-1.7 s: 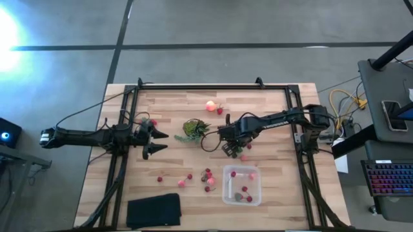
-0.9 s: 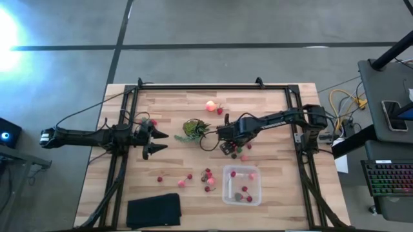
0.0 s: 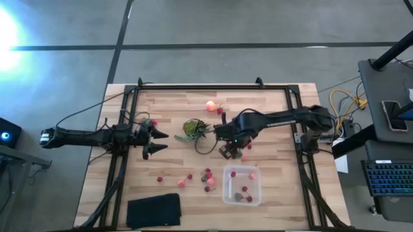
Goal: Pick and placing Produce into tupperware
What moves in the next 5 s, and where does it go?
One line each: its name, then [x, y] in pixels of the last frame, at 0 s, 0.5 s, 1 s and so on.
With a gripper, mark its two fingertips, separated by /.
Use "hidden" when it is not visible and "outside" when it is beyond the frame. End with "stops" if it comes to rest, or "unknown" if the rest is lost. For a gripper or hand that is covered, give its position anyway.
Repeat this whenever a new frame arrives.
orange toy carrot: [237, 147] [242, 174] [243, 181] stops
robot's right gripper: [233, 153]/[239, 148] [238, 182]/[245, 177] [237, 178]/[247, 171] [245, 148]/[254, 141] [248, 150]/[256, 145] [245, 150]/[255, 146] [244, 149]/[253, 146] [245, 148]/[251, 146] [245, 147]/[248, 146] [243, 150]/[246, 149] [245, 172]/[248, 170]

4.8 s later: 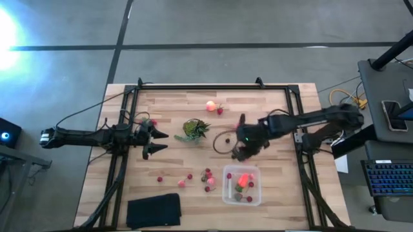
robot's right gripper: [241, 160]/[244, 159] [239, 177]/[243, 174] [227, 159]/[232, 154] [235, 144]/[241, 140] [239, 146]/[244, 142] [238, 142]/[244, 139] [240, 139]/[246, 137] [246, 141]/[253, 138] [245, 142]/[251, 140] [243, 141]/[249, 139] [241, 146]/[247, 144]

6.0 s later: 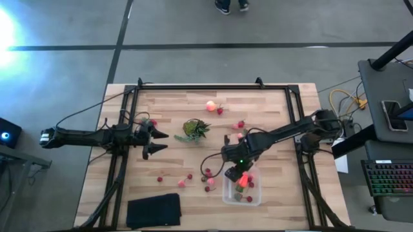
clear plastic tupperware: [242, 186] [242, 180] stops
leafy red strawberry: [247, 133] [247, 133] [247, 133] hidden hidden hidden hidden hidden hidden [241, 168] [241, 170]
robot's right gripper: [236, 178]/[240, 172] [236, 146]/[245, 141] [246, 137]/[252, 132] [244, 135]/[249, 128] [244, 136]/[249, 130] [244, 135]/[247, 132] [243, 143]/[246, 140] [247, 173]/[249, 168] [244, 174]/[248, 165] [242, 154]/[249, 147] [242, 161]/[248, 154]

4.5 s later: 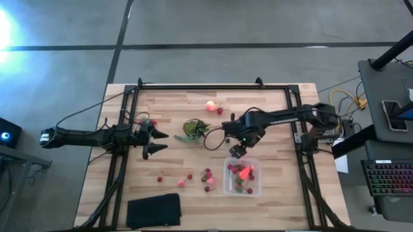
pink cherry: hidden hidden hidden [245, 157] [245, 157] [244, 156] hidden hidden hidden [234, 179] [234, 179]
robot's right gripper: [242, 154]/[249, 147] [242, 161]/[248, 154] [239, 161]/[245, 155] [242, 160]/[248, 155] [241, 159]/[246, 156] [240, 156]/[243, 154] [234, 148]/[237, 146] [240, 166]/[243, 163] [240, 174]/[245, 169] [235, 171]/[242, 163] [230, 155]/[238, 150]

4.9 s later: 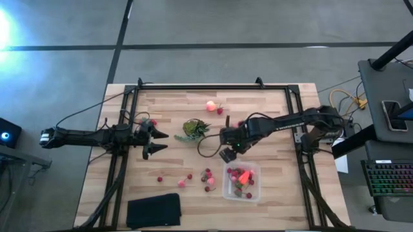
dark blackberry: hidden hidden [234, 156] [234, 156] hidden hidden [230, 193] stops
robot's right gripper: [229, 157]/[236, 152] [232, 159]/[239, 154] [231, 159]/[237, 155] [232, 159]/[236, 156] [225, 154]/[229, 152] [232, 168]/[235, 165] [230, 164]/[236, 158] [228, 148]/[234, 143] [223, 143]/[228, 138] [224, 141]/[228, 137] [230, 146]/[233, 143]

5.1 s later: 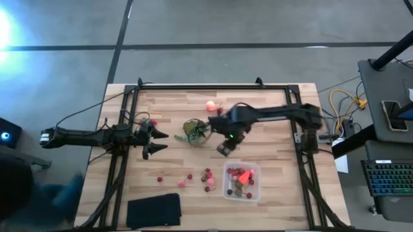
robot's right gripper: [231, 151]/[234, 147] [232, 161]/[235, 157] [216, 158]/[222, 150] [215, 157]/[220, 149] [218, 156]/[222, 150] [220, 158]/[223, 154] [220, 156]/[222, 153] [230, 161]/[233, 157] [233, 176]/[236, 172] [227, 180]/[233, 174] [238, 141]/[247, 136]

